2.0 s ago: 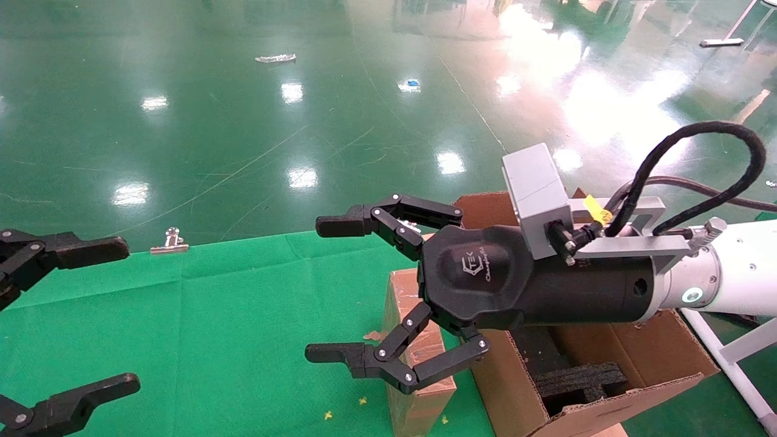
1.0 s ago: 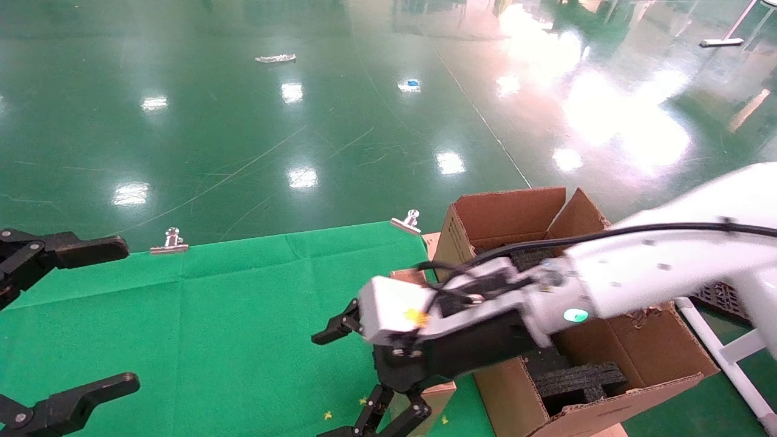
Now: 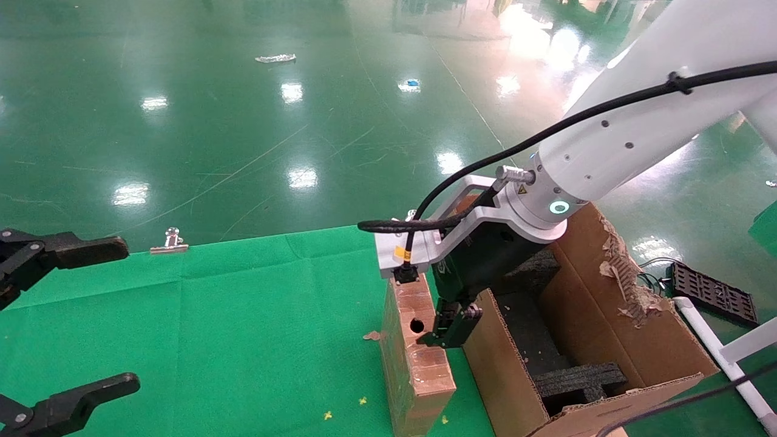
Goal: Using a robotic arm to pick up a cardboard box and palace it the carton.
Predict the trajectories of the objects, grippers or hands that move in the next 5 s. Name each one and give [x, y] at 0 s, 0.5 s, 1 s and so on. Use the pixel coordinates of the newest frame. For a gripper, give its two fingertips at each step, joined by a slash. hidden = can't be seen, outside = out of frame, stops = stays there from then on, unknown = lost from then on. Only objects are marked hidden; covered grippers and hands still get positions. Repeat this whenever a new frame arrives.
small brown cardboard box: [416, 353] [416, 353] [416, 353] [418, 353] [421, 353] [419, 337] [424, 239] [533, 128] [596, 239] [609, 290] [597, 303]
robot's left gripper: outside/[28, 307] outside/[28, 307] outside/[28, 307] outside/[28, 307] outside/[31, 309] [53, 414]/[48, 321] [66, 380]/[63, 342] [68, 364]/[67, 356] [68, 363]/[67, 357] [67, 375]/[65, 346] [58, 405]/[53, 326]
robot's right gripper: [413, 344]/[401, 287] [431, 334]/[429, 279] [405, 333]/[435, 297] [403, 354]/[435, 321] [409, 363]/[438, 330] [415, 356]/[434, 333] [409, 224]/[417, 216] [538, 154]/[546, 149] [595, 244]/[604, 242] [613, 287]/[622, 286] [597, 309]/[605, 307]

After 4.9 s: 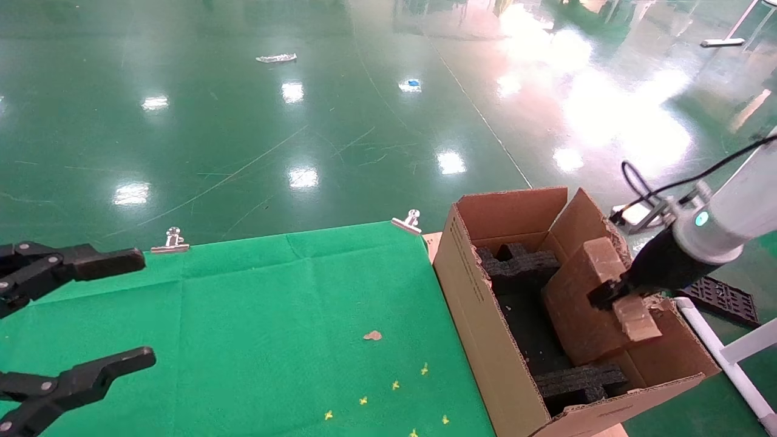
small brown cardboard box: [600, 302] [586, 308] [575, 313] [577, 317] [575, 320] [569, 322] [562, 324] stops
robot's left gripper: [61, 398]/[56, 330] [42, 431]/[38, 313] outside/[28, 307] stops
robot's right gripper: [603, 305]/[611, 303] [576, 316]/[583, 314] [572, 321]/[578, 319] [575, 322]/[588, 318] [570, 324]/[597, 315] [560, 312]/[596, 301] [533, 213]/[567, 200] [516, 148]/[549, 129] [452, 171]/[479, 147] [389, 208]/[410, 173] [346, 257]/[361, 202]

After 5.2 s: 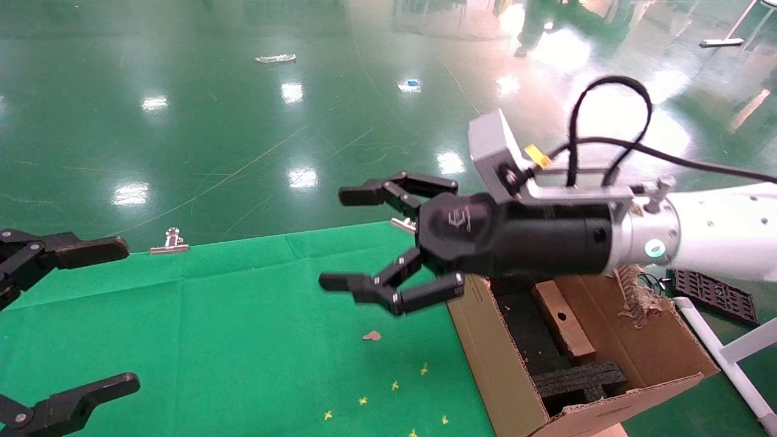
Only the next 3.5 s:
robot's right gripper: [335, 285]/[346, 217] [323, 363]/[326, 260] [324, 362]/[326, 259] [324, 356]/[327, 257] stops

